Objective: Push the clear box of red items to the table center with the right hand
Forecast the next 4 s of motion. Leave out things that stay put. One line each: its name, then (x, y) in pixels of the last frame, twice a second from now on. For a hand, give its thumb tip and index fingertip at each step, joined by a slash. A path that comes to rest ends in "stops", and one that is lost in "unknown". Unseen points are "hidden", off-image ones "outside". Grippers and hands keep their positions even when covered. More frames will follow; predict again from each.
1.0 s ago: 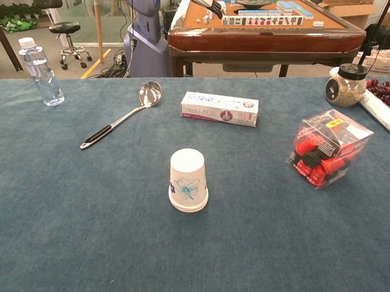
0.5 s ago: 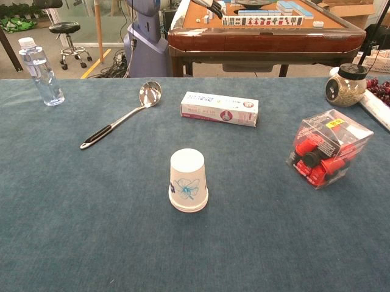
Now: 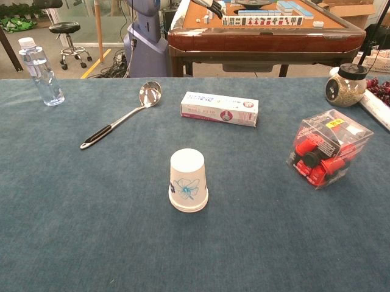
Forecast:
clear box of red items: (328, 148) (328, 148) (314, 145) (278, 138) (246, 133) (219, 129) (212, 128) stops
right robot hand: outside (377, 158)/(350, 91) (340, 156)/(314, 94) (302, 147)/(277, 88) (269, 141)/(246, 83) (242, 135)/(222, 77) (268, 132)/(244, 71) (318, 131)/(288, 63) outside

